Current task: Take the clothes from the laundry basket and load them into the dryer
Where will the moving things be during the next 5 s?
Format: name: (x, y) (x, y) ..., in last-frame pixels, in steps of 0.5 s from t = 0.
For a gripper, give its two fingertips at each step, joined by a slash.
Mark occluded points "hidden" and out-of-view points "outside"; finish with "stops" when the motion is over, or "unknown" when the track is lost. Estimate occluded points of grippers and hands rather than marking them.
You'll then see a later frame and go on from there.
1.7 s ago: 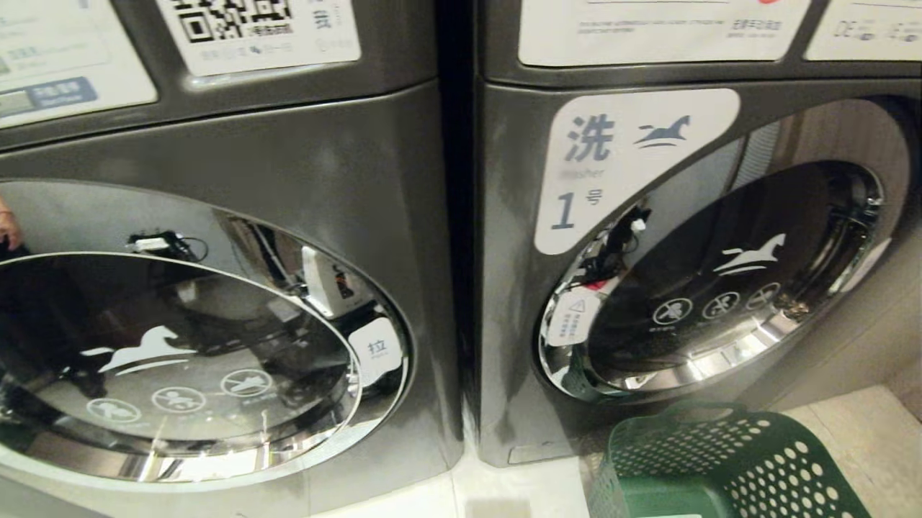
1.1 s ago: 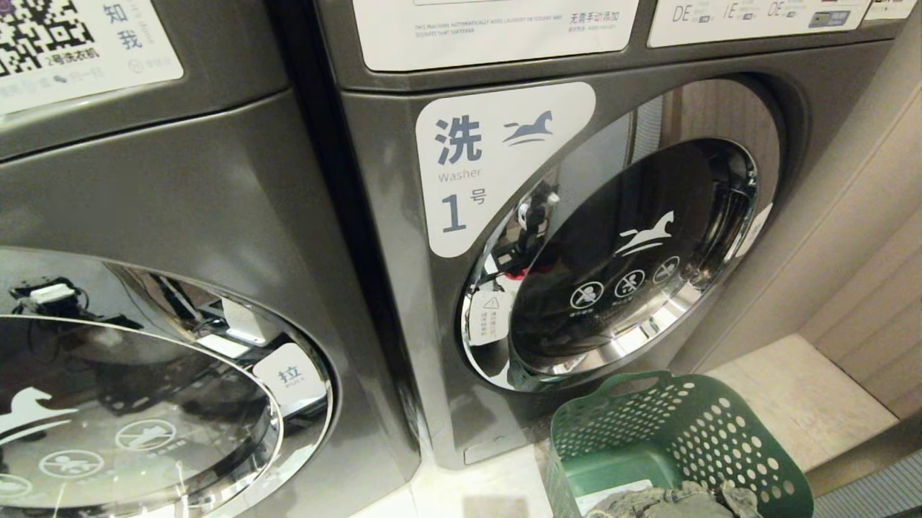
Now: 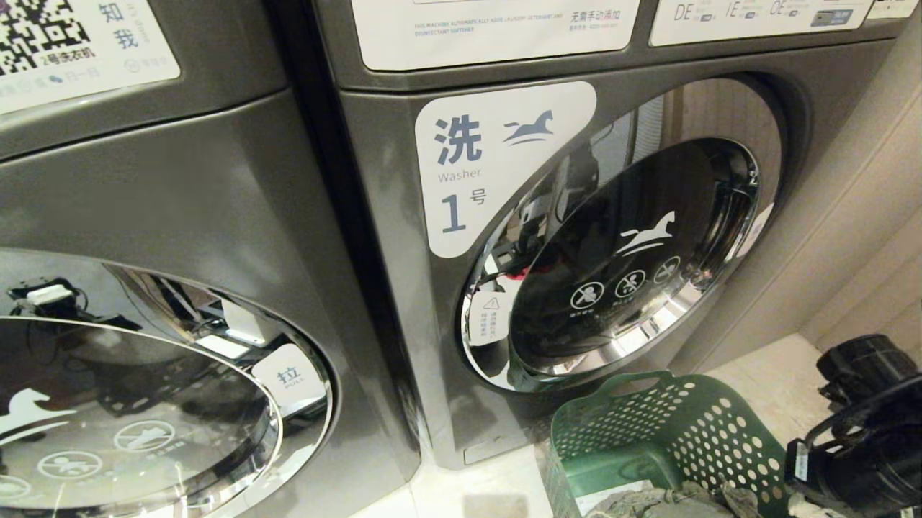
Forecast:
right gripper: outside outside (707, 517)/(725, 494) (702, 516)/(720, 491) (694, 514)/(712, 486) (694, 506)/(706, 490) (694, 502)/(701, 493) (679, 514)/(697, 486) (670, 512)/(688, 483) (678, 502)/(685, 492) (690, 505)/(697, 495)

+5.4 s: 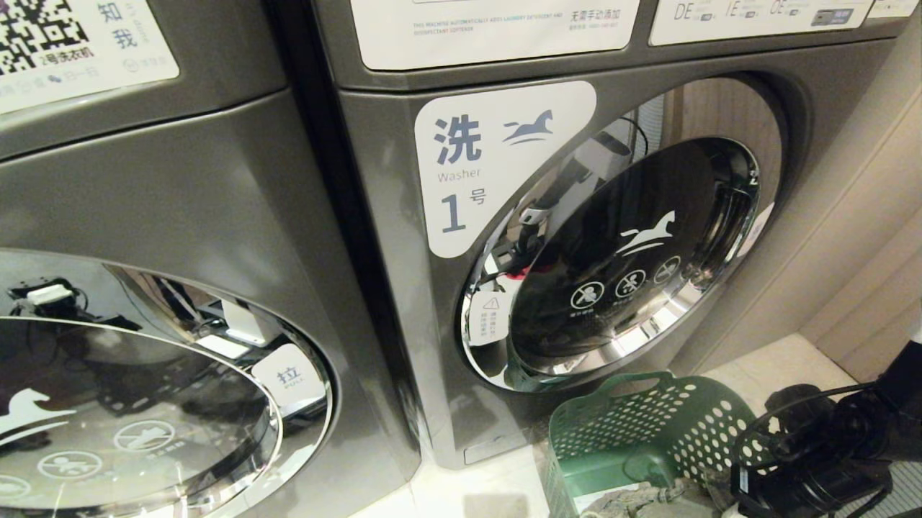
gray denim shorts: (674, 502) (727, 474) (795, 428) (817, 439) (813, 473) (820, 480) (821, 480) (821, 474) (827, 476) (832, 476) (835, 476)
right gripper: (700, 507)/(706, 498) (748, 476)/(751, 467) (828, 417)/(831, 409) outside outside outside outside outside outside outside outside

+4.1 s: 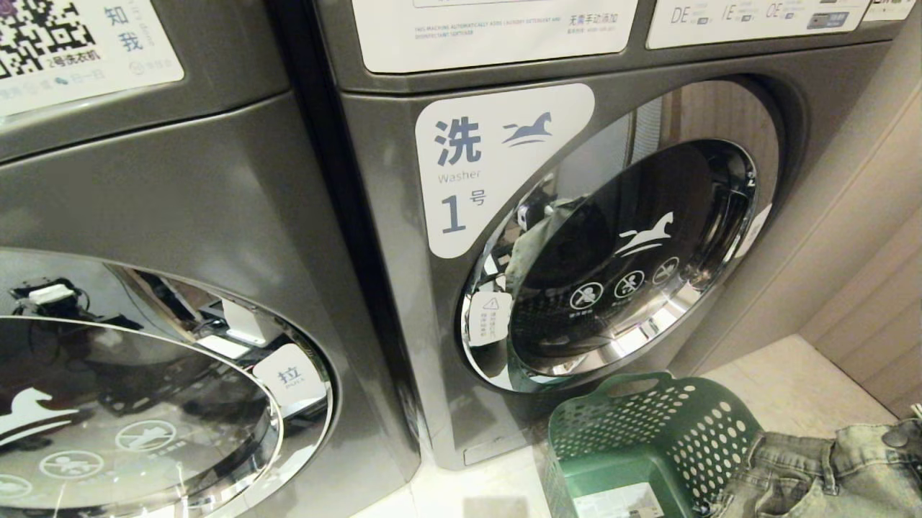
gray denim shorts: (828, 476) (832, 476) (836, 476) (833, 477) (829, 479) (834, 480) (846, 482) stops

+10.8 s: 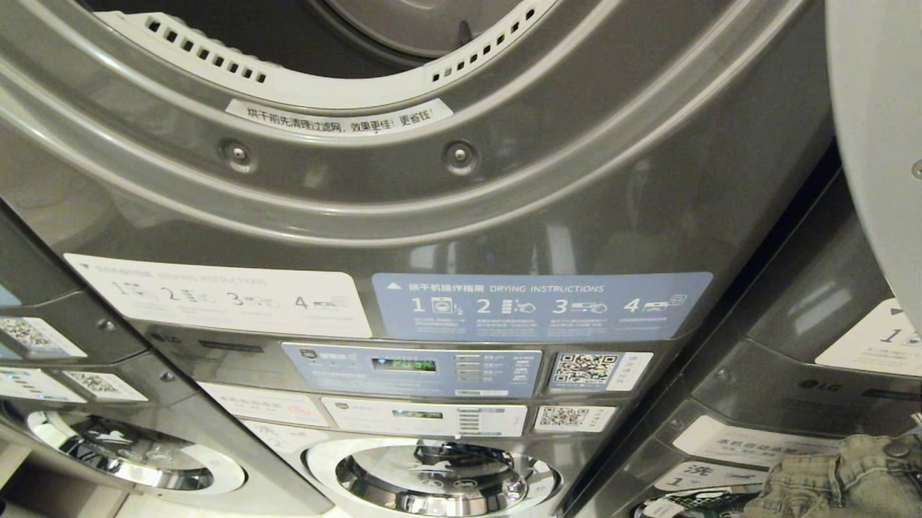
gray denim shorts: (836, 482) (833, 482) (827, 482) (826, 481) (833, 482) (841, 483) (844, 483) (851, 482) (867, 486) (864, 485) (860, 484)

